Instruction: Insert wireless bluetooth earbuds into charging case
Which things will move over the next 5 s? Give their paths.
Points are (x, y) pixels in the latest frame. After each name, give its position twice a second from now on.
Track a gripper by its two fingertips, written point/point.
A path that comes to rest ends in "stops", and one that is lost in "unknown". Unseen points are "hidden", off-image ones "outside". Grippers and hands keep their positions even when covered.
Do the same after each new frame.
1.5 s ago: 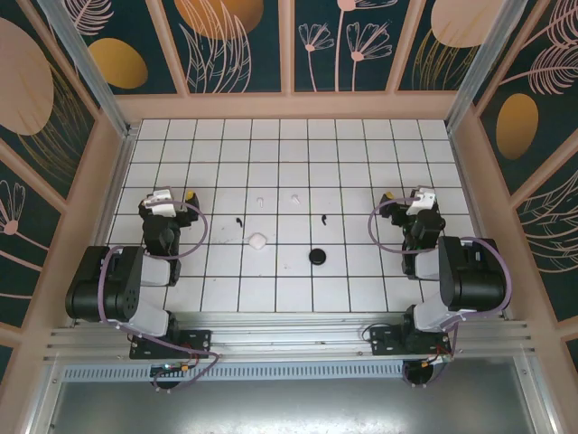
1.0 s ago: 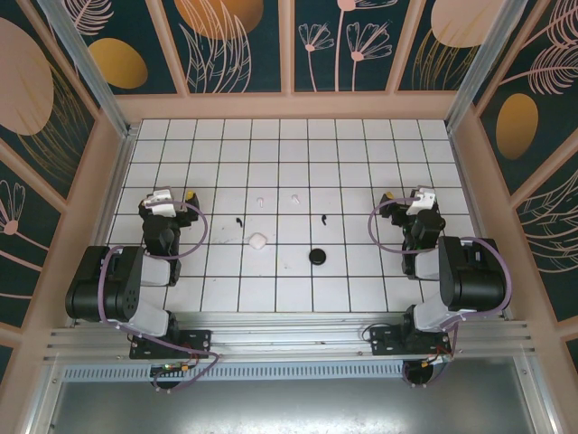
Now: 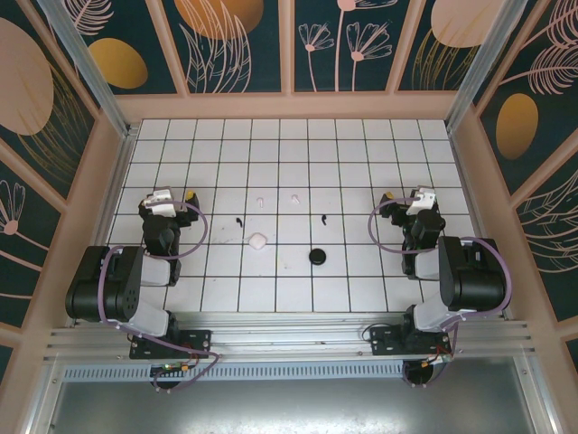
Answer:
robot's left gripper: (154, 196)/(187, 191) (137, 188)/(170, 178) (135, 184)/(169, 173) (202, 215)/(227, 210) (248, 213)/(270, 214) (253, 212)/(273, 212) (254, 209)/(272, 210) (253, 202)/(272, 205) (278, 194)/(292, 203) (292, 193)/(304, 200) (299, 186)/(308, 191)
robot's right gripper: (390, 192)/(422, 194) (388, 181)/(420, 183) (359, 179)/(390, 185) (318, 236)/(347, 237) (303, 248)/(330, 245) (304, 257)/(327, 253) (307, 259)/(325, 257) (302, 236)/(318, 237) (303, 185)/(318, 191) (296, 179)/(309, 187) (295, 181)/(307, 189)

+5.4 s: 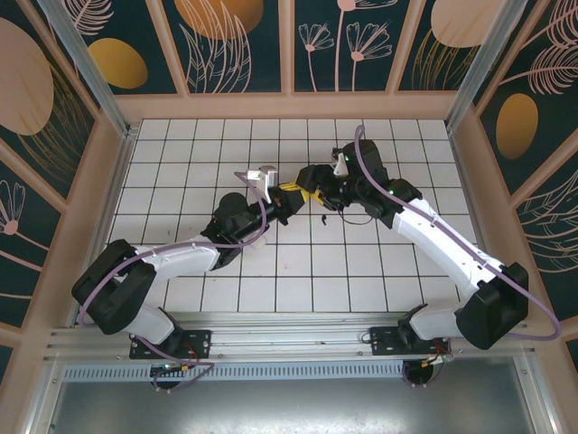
black round charging case: hidden hidden (284, 153) (285, 151) (285, 150) (284, 147) (288, 160) (290, 190) (290, 205) (286, 209) (284, 209)
robot's left gripper: (304, 185)/(307, 186) (282, 167)/(284, 168) (283, 155)/(284, 156) (286, 152)/(286, 153) (287, 152)/(287, 152) (276, 154)/(280, 156) (249, 162)/(264, 169) (264, 191)/(275, 209) (274, 201)/(280, 218) (280, 202)/(284, 215) (283, 202)/(286, 215)
robot's right gripper: (294, 179)/(307, 188) (317, 151)/(329, 159) (307, 150)/(313, 151) (300, 154)/(304, 151) (293, 149)/(294, 148) (292, 148)/(293, 147) (293, 154)/(294, 152) (294, 188)/(296, 183) (295, 204)/(296, 198) (290, 207)/(292, 202) (288, 207)/(289, 201)

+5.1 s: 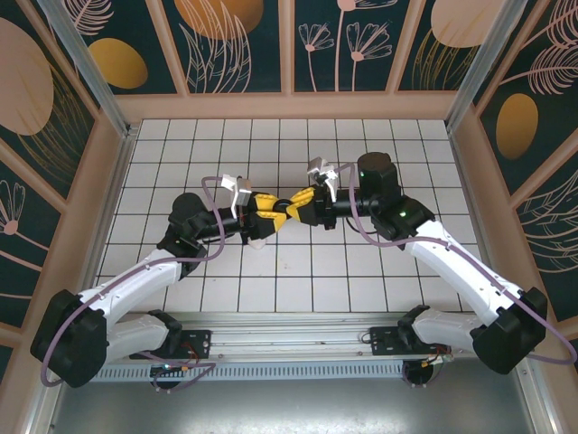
black round charging case: (284, 209) (284, 209) (284, 208) (284, 211) (283, 211) (282, 209) (275, 204) (248, 208) (228, 219) (227, 225) (227, 226)
robot's left gripper: (283, 202)/(285, 214) (282, 203)/(285, 213) (283, 206)/(285, 211) (284, 211)/(284, 213) (281, 210)/(282, 212) (280, 210)/(281, 212) (274, 207)/(274, 209) (246, 211)/(248, 213) (225, 223)/(227, 224) (223, 231)/(225, 232) (224, 230)/(225, 232)
robot's right gripper: (288, 207)/(289, 201) (288, 206)/(289, 201) (288, 206)/(290, 200) (287, 203)/(292, 190) (286, 210)/(292, 188) (284, 203)/(292, 183) (287, 194)/(298, 176) (295, 176)/(307, 168) (242, 196)/(254, 193) (224, 209)/(234, 205) (228, 213)/(238, 210)

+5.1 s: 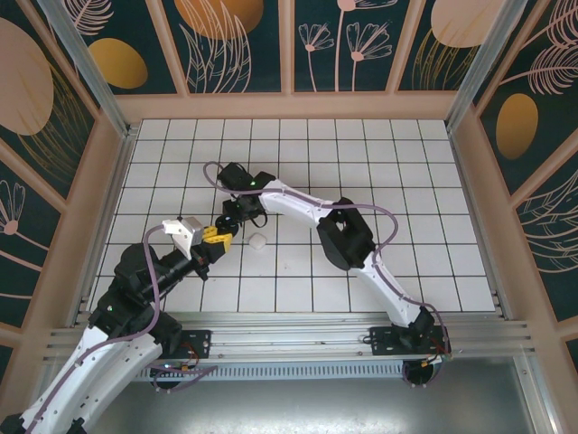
black round charging case: (227, 226) (227, 226) (229, 227) (231, 226) (245, 226) (260, 222) (265, 218) (264, 213) (263, 211) (260, 207) (259, 203)
robot's left gripper: (224, 230)/(225, 232) (224, 230)/(225, 232) (224, 232)/(226, 233) (229, 230)/(230, 232) (242, 230)/(244, 232) (258, 225)/(259, 227) (263, 221)/(264, 223) (263, 216)/(264, 218) (262, 213)/(264, 215) (260, 210)/(261, 212) (259, 207)/(260, 209)
robot's right gripper: (228, 216)/(238, 212) (231, 219)/(238, 216) (236, 216)/(239, 215) (253, 205)/(254, 205) (285, 179)/(287, 179) (298, 170)/(299, 170) (277, 180)/(278, 180) (266, 193)/(267, 192) (259, 203)/(259, 200) (255, 204)/(256, 201) (257, 196)/(258, 193)

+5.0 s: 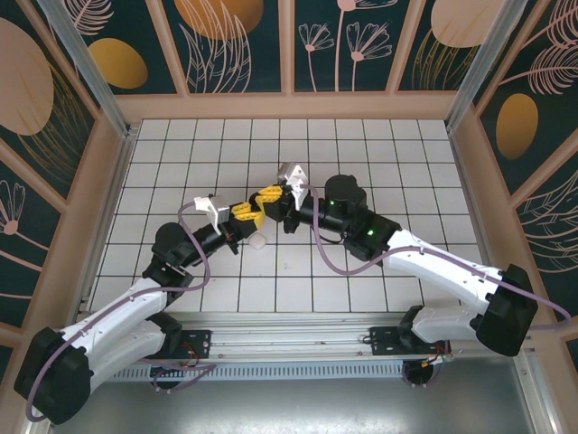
robot's right gripper: (257, 196)/(258, 193) (257, 195)/(258, 193) (257, 195)/(258, 192) (259, 199)/(261, 196) (258, 202)/(263, 195) (245, 196)/(252, 187) (241, 198)/(254, 185) (243, 192)/(259, 180) (246, 188)/(261, 179) (269, 166)/(282, 157) (283, 188)/(290, 181)

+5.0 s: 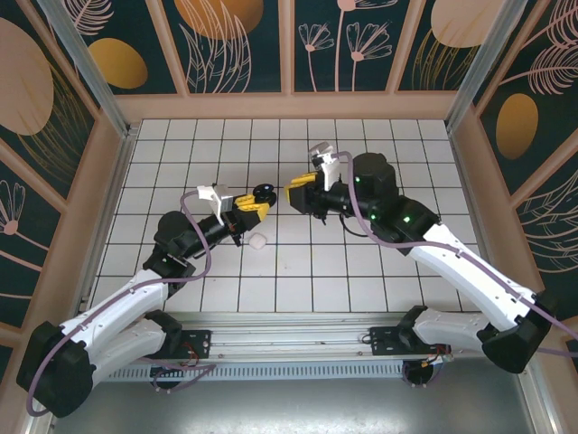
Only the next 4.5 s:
robot's right gripper: (284, 187)/(291, 179) (277, 195)/(282, 189) (276, 193)/(280, 188) (280, 193)/(285, 187) (274, 200)/(276, 197) (271, 198)/(272, 196) (270, 200)/(271, 198) (268, 203)/(269, 201) (267, 204)/(268, 203) (281, 194)/(282, 193)

